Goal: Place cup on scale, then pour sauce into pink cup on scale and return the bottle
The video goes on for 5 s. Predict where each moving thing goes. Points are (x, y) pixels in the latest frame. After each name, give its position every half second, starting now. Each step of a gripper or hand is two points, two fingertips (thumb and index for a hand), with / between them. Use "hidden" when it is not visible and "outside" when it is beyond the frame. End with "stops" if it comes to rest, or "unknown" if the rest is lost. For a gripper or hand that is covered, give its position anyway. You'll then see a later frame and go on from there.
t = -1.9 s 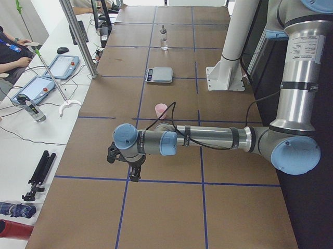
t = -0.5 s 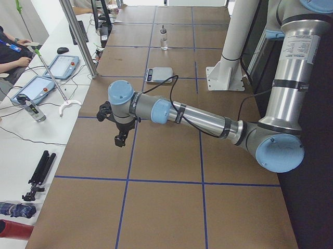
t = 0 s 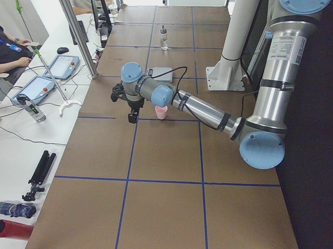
pink cup: (161, 111) (161, 111) (161, 111) (161, 111) (161, 111) (161, 111) (161, 111) (161, 110) (161, 108) (159, 93) (157, 78)
robot's left gripper: (135, 122)/(141, 108) (147, 115)/(148, 102) (158, 117)/(156, 105) (163, 116)/(160, 105) (161, 117)/(159, 106) (161, 119)/(159, 108) (162, 118)/(160, 108) (162, 116)/(161, 111) (163, 113)/(163, 112) (165, 99)/(165, 99) (161, 80)/(161, 80)

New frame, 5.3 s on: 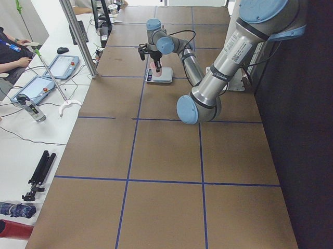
robot's left gripper: (158, 73)/(158, 72) (159, 67)/(159, 67) (159, 68)/(159, 68) (161, 69)/(160, 69) (163, 70)/(163, 69) (163, 70)/(163, 70) (164, 73)/(161, 67) (164, 72)/(162, 63) (164, 77)/(163, 67) (162, 79)/(162, 69) (158, 85)/(159, 75)
robot's right gripper: (162, 4)/(162, 1) (162, 4)/(162, 1) (162, 4)/(162, 1) (162, 4)/(162, 1) (162, 4)/(162, 1) (161, 4)/(161, 1) (161, 3)/(161, 1) (162, 3)/outside (164, 7)/(164, 3) (172, 15)/(173, 11) (175, 26)/(177, 22)

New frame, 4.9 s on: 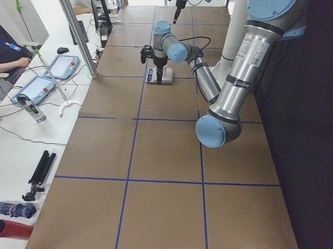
robot's left gripper: (159, 84)/(160, 73) (156, 89)/(158, 78) (153, 95)/(157, 85) (148, 103)/(154, 92) (144, 112)/(151, 101) (135, 124)/(145, 114) (133, 129)/(143, 118) stops
robot's right gripper: (175, 25)/(176, 20) (177, 31)/(177, 26) (175, 34)/(175, 29) (175, 35)/(174, 30) (175, 39)/(173, 34) (173, 41)/(172, 36) (173, 42)/(171, 37) (170, 43)/(169, 38) (169, 43)/(167, 37) (166, 45)/(165, 39) (165, 44)/(164, 38)

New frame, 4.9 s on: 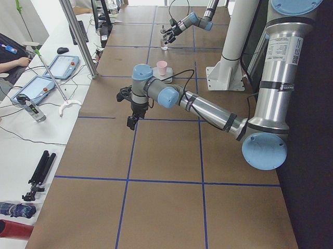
clear glass sauce bottle: (164, 39) (164, 39) (164, 39) (164, 39) (161, 37) (157, 31) (154, 22) (152, 20) (152, 21) (154, 25) (156, 31)
robot's left gripper: (133, 129)/(142, 119) (133, 129)/(142, 118) (132, 128)/(142, 118) (132, 128)/(141, 118) (132, 128)/(141, 118) (131, 129)/(140, 118) (124, 133)/(135, 121) (122, 136)/(132, 124) (121, 137)/(132, 125) (115, 149)/(128, 137) (124, 172)/(136, 157)
robot's right gripper: (165, 45)/(164, 39) (164, 44)/(163, 38) (163, 45)/(162, 39) (163, 45)/(161, 39) (160, 44)/(159, 40) (155, 36)/(154, 33) (153, 29)/(150, 25) (150, 24)/(148, 18) (150, 27)/(148, 21) (152, 34)/(150, 26) (155, 38)/(153, 30)

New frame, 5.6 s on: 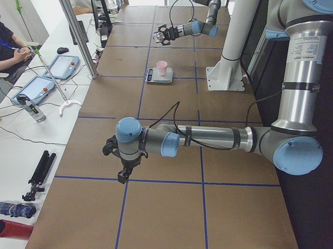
person's nearer hand: (25, 49)/(29, 50) (27, 52)/(31, 52) (29, 53)/(33, 53) (29, 54)/(33, 54) stops
robot's left gripper: (127, 180)/(138, 164) (125, 179)/(136, 163) (123, 178)/(135, 163) (123, 178)/(135, 162) stops

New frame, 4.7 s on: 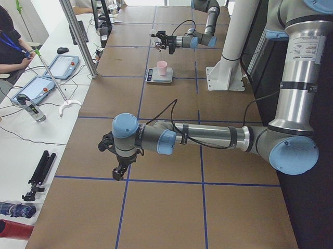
clear glass sauce bottle: (157, 42) (157, 42) (158, 42) (158, 42) (159, 40) (160, 39) (161, 37) (160, 35) stops
robot's left gripper: (121, 178)/(133, 162) (120, 177)/(132, 161) (120, 177)/(132, 161) (120, 176)/(132, 161) (116, 174)/(129, 159) (114, 172)/(126, 157) (110, 169)/(123, 154) (107, 166)/(120, 151) (104, 165)/(118, 150) stops
robot's right gripper: (153, 44)/(152, 37) (153, 45)/(152, 37) (154, 46)/(153, 39) (156, 48)/(155, 39) (157, 46)/(156, 38) (158, 45)/(157, 38) (157, 41)/(158, 37) (155, 37)/(156, 34) (156, 38)/(156, 34) stops

